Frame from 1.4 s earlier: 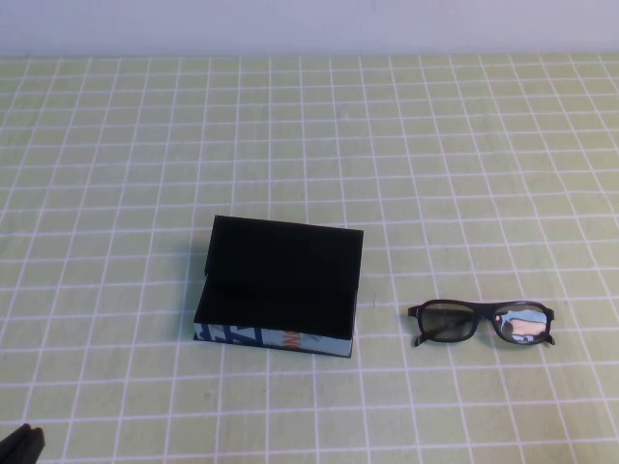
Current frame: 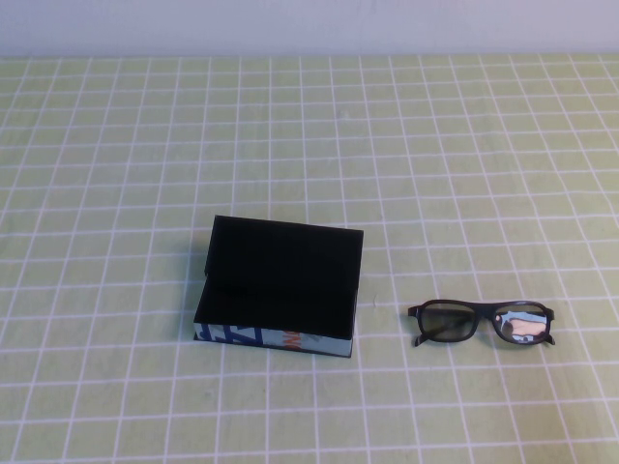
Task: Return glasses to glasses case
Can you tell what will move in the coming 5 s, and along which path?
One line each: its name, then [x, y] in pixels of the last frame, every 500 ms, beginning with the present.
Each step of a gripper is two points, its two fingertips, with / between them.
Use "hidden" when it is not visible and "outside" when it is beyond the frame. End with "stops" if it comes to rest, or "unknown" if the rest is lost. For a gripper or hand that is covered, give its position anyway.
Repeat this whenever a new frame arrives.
black-framed glasses: [482, 322] [482, 322] [482, 322] [482, 322] [482, 322] [482, 322] [482, 322] [483, 327] [486, 318] [423, 234] [283, 271]
robot's left gripper: outside outside outside outside [9, 320]/[9, 320] [21, 354]/[21, 354] [24, 383]/[24, 383] [25, 397]/[25, 397] stops
robot's right gripper: outside outside outside outside [586, 210]/[586, 210] [498, 296]/[503, 282] [483, 316]/[489, 284] [471, 338]/[475, 310] [477, 332]/[477, 330] [409, 235]/[410, 233] [272, 266]/[272, 264]

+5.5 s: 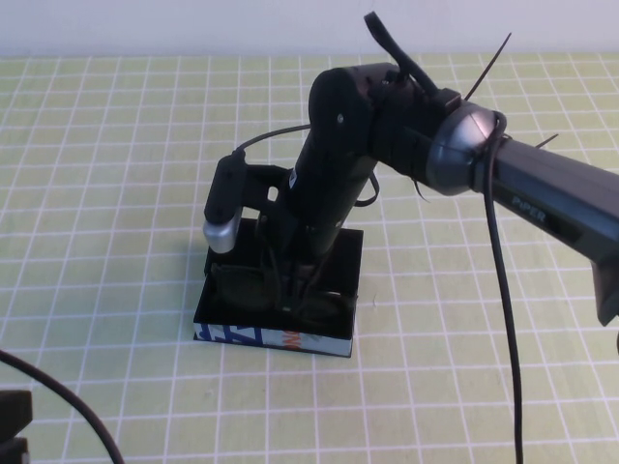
black-framed glasses: [282, 295] [281, 299] [280, 301] [280, 301] [280, 303] [279, 306] [278, 308] [272, 310] [273, 316] stops
robot's left gripper: [24, 406]/[24, 406] [24, 406]/[24, 406] [24, 411]/[24, 411] [22, 390]/[22, 390] [22, 385]/[23, 385] [23, 396]/[23, 396] [23, 398]/[23, 398] [24, 398]/[24, 398] [24, 398]/[24, 398] [39, 364]/[39, 364] [178, 363]/[178, 363]
robot's right gripper: [271, 294]/[272, 292] [271, 300]/[274, 285] [243, 239]/[246, 229] [262, 278]/[266, 261] [274, 306]/[279, 289] [272, 322]/[277, 306] [271, 317]/[271, 315] [258, 315]/[259, 313] [265, 316]/[269, 304] [238, 220]/[242, 208] [325, 157]/[326, 157]

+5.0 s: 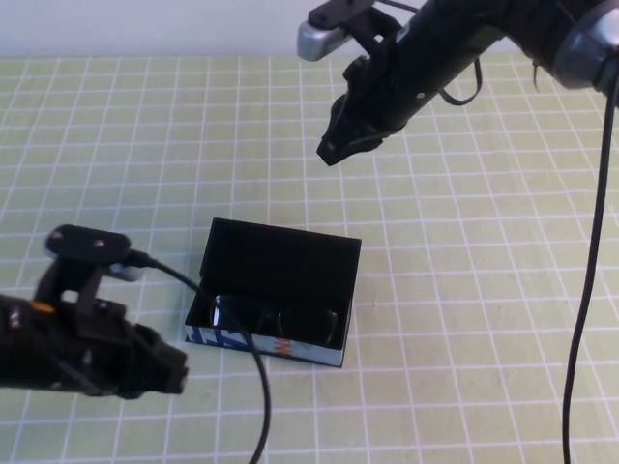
black glasses case: [275, 292] [275, 290] [276, 288] [275, 292] [271, 305] [268, 315] stops
robot's left gripper: [178, 363]/[178, 363] [241, 355]/[241, 355] [236, 343]/[236, 343] [236, 341]/[236, 341] [234, 345]/[234, 345] [205, 309]/[205, 309] [47, 405]/[47, 405] outside outside outside outside
robot's right gripper: [325, 157]/[326, 157] [329, 208]/[329, 208] [310, 225]/[310, 225] [285, 224]/[285, 224] [254, 249]/[254, 249] [255, 293]/[255, 293] [259, 309]/[259, 309] [273, 229]/[273, 229] outside outside outside

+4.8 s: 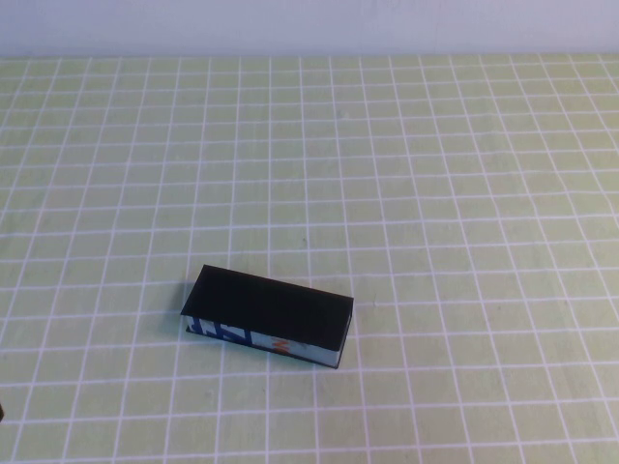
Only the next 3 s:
robot's left gripper: outside outside outside [4, 423]/[4, 423] outside stops

